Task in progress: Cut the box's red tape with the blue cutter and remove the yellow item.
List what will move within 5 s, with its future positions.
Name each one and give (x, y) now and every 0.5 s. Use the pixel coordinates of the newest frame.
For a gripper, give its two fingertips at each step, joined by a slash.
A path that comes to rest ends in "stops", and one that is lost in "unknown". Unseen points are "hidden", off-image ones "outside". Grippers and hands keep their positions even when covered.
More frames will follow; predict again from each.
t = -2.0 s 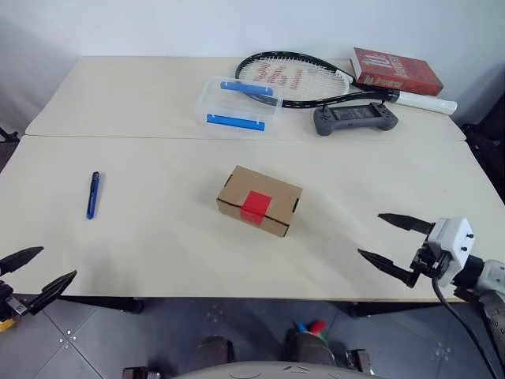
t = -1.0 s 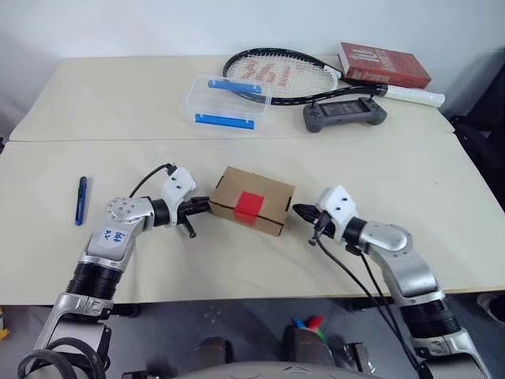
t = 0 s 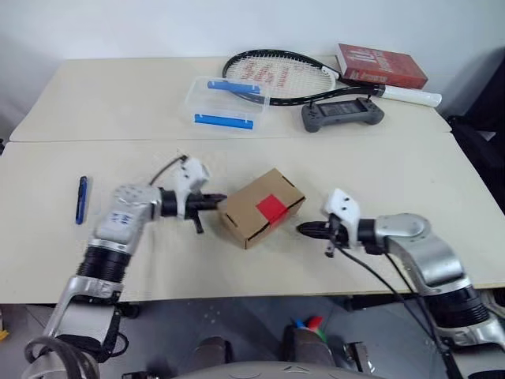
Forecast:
cardboard box with red tape: (261, 208) (272, 213) stops
blue cutter: (81, 200) (86, 197) (86, 197) (87, 197) (94, 193) (82, 201) (89, 198) (88, 199) (95, 202) (101, 203) (98, 203)
left gripper: (226, 197)/(226, 200) (248, 233)/(248, 235) (251, 235)/(251, 237) outside (4, 235)/(43, 233) (64, 205)/(100, 198) (70, 210)/(97, 204) (83, 213)/(92, 211) (79, 219)/(103, 215) (79, 220)/(117, 212) (81, 210)/(119, 206)
right gripper: (297, 227)/(297, 229) (294, 207)/(294, 209) (297, 196)/(296, 206) (319, 186)/(313, 222) (324, 183)/(321, 235) (318, 188)/(316, 239) (318, 186)/(312, 236) (318, 184)/(311, 234) (317, 185)/(310, 235) stops

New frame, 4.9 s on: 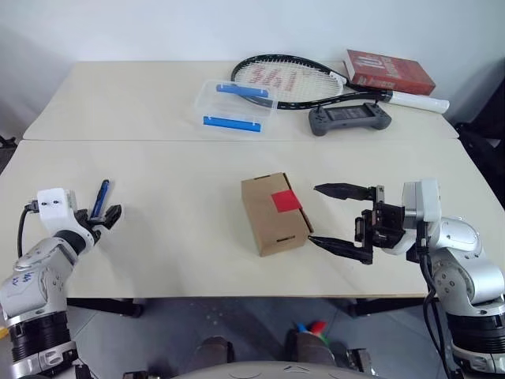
blue cutter: (99, 203) (95, 205) (99, 207) (109, 210) (199, 242) (245, 273) (265, 277) (268, 278) (269, 276) (271, 267) (273, 258)
left gripper: (82, 210)/(120, 205) (77, 212)/(117, 209) (90, 215)/(111, 213) (106, 218)/(112, 218) (187, 244)/(188, 249) (235, 269)/(235, 276) (255, 275)/(255, 281) (258, 276)/(258, 282) (260, 274)/(260, 279) (263, 264)/(262, 270) (265, 255)/(264, 262)
right gripper: (314, 187)/(308, 237) (315, 186)/(307, 235) (314, 187)/(307, 235) (314, 188)/(308, 237) (320, 205)/(318, 257) (302, 263)/(300, 302) (288, 282)/(288, 285) (275, 277)/(275, 280) (260, 272)/(259, 275) (275, 263)/(269, 270) (291, 255)/(280, 265)

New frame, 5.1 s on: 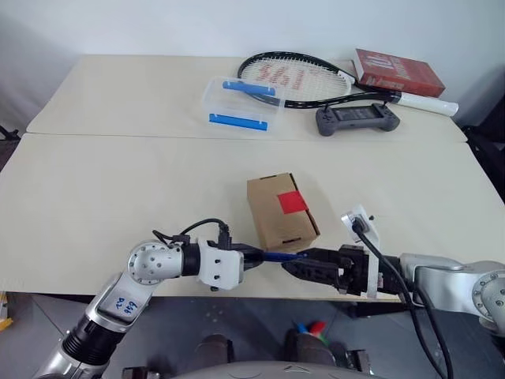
blue cutter: (273, 257) (274, 255) (275, 255) (277, 256) (287, 258) (331, 263) (379, 209) (352, 164) (331, 167) (325, 174) (321, 176)
left gripper: (266, 253)/(264, 260) (267, 251)/(266, 258) (269, 251)/(267, 258) (269, 251)/(268, 261) (266, 248)/(268, 271) (228, 248)/(228, 273) (261, 196)/(262, 202) (277, 192)/(277, 194) stops
right gripper: (294, 253)/(282, 265) (294, 252)/(283, 261) (289, 252)/(282, 259) (287, 254)/(285, 259) (294, 257)/(292, 262) (350, 263)/(347, 269) (394, 208)/(391, 214) (358, 164)/(357, 169) (336, 166)/(335, 171) (331, 174)/(330, 179) (326, 176)/(324, 180)

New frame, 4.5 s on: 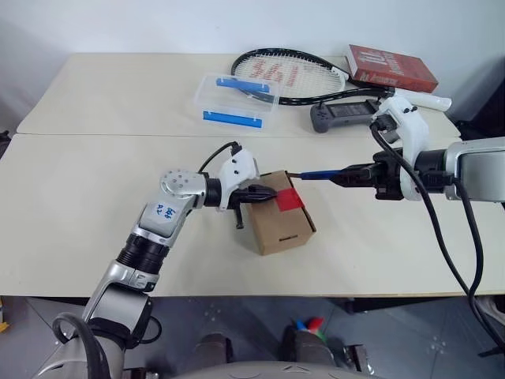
cardboard box with red tape: (279, 212) (279, 212) (279, 212) (279, 212) (279, 212) (281, 212) (281, 213) (282, 214) (281, 213) (276, 212) (267, 216)
blue cutter: (325, 174) (321, 176) (317, 177) (313, 175) (317, 186) (322, 196) (350, 216) (393, 210) (417, 194) (395, 203) (392, 206)
left gripper: (278, 193)/(278, 195) (279, 194)/(279, 196) (281, 195)/(281, 198) (283, 197)/(283, 199) (285, 198)/(285, 200) (287, 199)/(287, 201) (288, 200)/(288, 202) (273, 194)/(273, 197) (244, 194)/(244, 197) (227, 219)/(227, 221) (235, 225)/(235, 228)
right gripper: (331, 174)/(330, 179) (326, 176)/(324, 180) (321, 177)/(319, 182) (316, 174)/(315, 179) (322, 186)/(319, 190) (329, 195)/(327, 200) (364, 215)/(361, 221) (409, 211)/(405, 216) (413, 195)/(409, 202) (362, 194)/(355, 206) (303, 215)/(301, 220)

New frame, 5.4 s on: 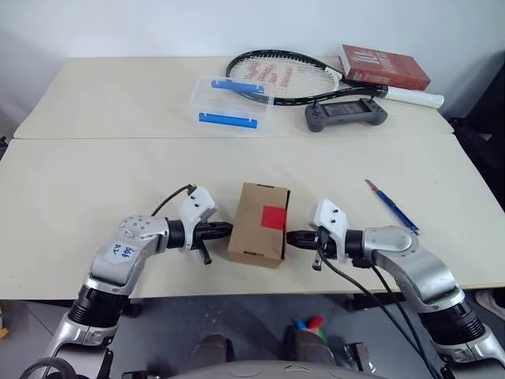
cardboard box with red tape: (260, 225) (264, 231) (262, 232) (264, 232) (267, 232) (269, 232) (271, 233) (273, 233) (272, 233) stops
left gripper: (234, 228)/(234, 231) (236, 237)/(236, 239) (253, 200)/(253, 202) (258, 208)/(258, 210) (263, 216)/(263, 219) (263, 218)/(263, 220) (264, 220)/(264, 222) (265, 221)/(265, 224) (264, 224)/(264, 227) (261, 226)/(261, 228) (260, 226)/(260, 228)
right gripper: (285, 236)/(285, 238) (289, 239)/(289, 242) (307, 219)/(291, 234) (307, 218)/(290, 233) (306, 218)/(288, 231) (312, 224)/(299, 232) (311, 228)/(305, 231) (336, 218)/(318, 229) (316, 226)/(310, 232) (295, 233)/(297, 235) (287, 236)/(290, 238)

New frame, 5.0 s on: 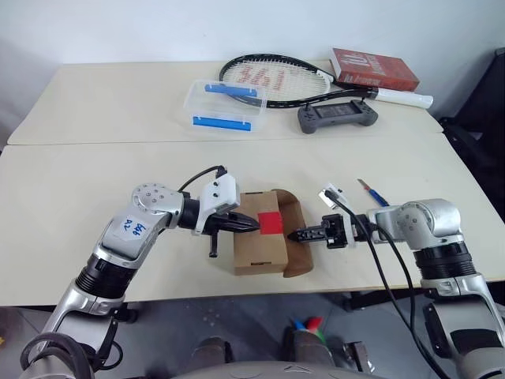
cardboard box with red tape: (269, 233) (280, 234) (299, 232) (347, 220) (361, 215) (361, 219) (350, 221) (353, 219) (355, 218) (352, 223) (338, 228)
blue cutter: (386, 207) (391, 208) (394, 209) (394, 209) (397, 208) (398, 208) (396, 208) (395, 209) (393, 209) (398, 210) (399, 210)
left gripper: (260, 226)/(260, 228) (276, 225)/(276, 228) (297, 221)/(297, 223) (323, 215)/(323, 217) (334, 230)/(334, 232) (320, 227)/(320, 230) (306, 232)/(306, 235) (319, 232)/(319, 235) (332, 233)/(332, 235) (317, 233)/(317, 235) (288, 234)/(288, 236)
right gripper: (287, 236)/(290, 238) (300, 237)/(302, 239) (319, 236)/(321, 238) (370, 219)/(372, 220) (380, 203)/(383, 205) (378, 206)/(380, 208) (360, 208)/(362, 210) (365, 205)/(367, 206) (370, 201)/(372, 202) (384, 208)/(387, 210) (378, 219)/(380, 220)

